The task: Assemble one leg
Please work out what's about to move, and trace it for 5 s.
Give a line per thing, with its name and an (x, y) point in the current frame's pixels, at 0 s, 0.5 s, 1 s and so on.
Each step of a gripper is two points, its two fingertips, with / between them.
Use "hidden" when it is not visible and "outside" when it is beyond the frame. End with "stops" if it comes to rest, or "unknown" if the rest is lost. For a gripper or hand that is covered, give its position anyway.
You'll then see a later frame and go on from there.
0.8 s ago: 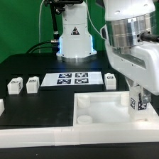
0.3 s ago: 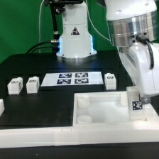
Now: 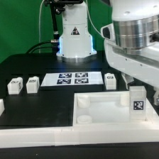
robot gripper: (130, 92)/(157, 105) (127, 94)/(158, 103) (124, 99)/(158, 97) (127, 97)/(147, 100) (131, 96)/(142, 103) (135, 95)/(143, 105) (129, 96)/(156, 107) (126, 100)/(158, 103) (127, 102)/(154, 101) (130, 100)/(145, 104) (134, 98)/(140, 107)

